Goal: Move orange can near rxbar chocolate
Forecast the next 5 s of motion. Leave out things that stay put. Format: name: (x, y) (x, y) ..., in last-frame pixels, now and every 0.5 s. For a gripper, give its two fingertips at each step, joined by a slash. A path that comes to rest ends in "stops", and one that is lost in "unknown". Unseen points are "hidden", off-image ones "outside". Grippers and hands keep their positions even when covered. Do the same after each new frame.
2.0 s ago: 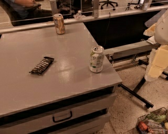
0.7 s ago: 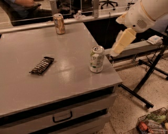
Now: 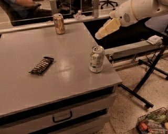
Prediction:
robot gripper: (97, 37)/(110, 14) (90, 31)/(108, 11) (86, 29)/(105, 12) (83, 30)/(101, 15) (79, 29)/(99, 14) (74, 30)/(94, 14) (71, 31)/(88, 15) (66, 31)/(83, 16) (61, 30)/(78, 16) (58, 30)/(74, 16) (57, 31)/(73, 16)

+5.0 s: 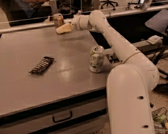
orange can: (59, 24) (59, 24) (59, 24) (59, 24) (59, 24) (60, 24) (62, 24) (66, 23) (69, 22) (71, 21) (70, 24)
robot gripper: (57, 31)/(73, 16) (56, 31)/(72, 16) (54, 31)/(69, 16) (53, 29)/(66, 17) (54, 25)/(61, 20) (56, 24)/(61, 20) (58, 25)/(64, 20) (62, 24)/(68, 20) (65, 23)/(71, 18) (67, 22)/(73, 17) (65, 25)/(71, 20)

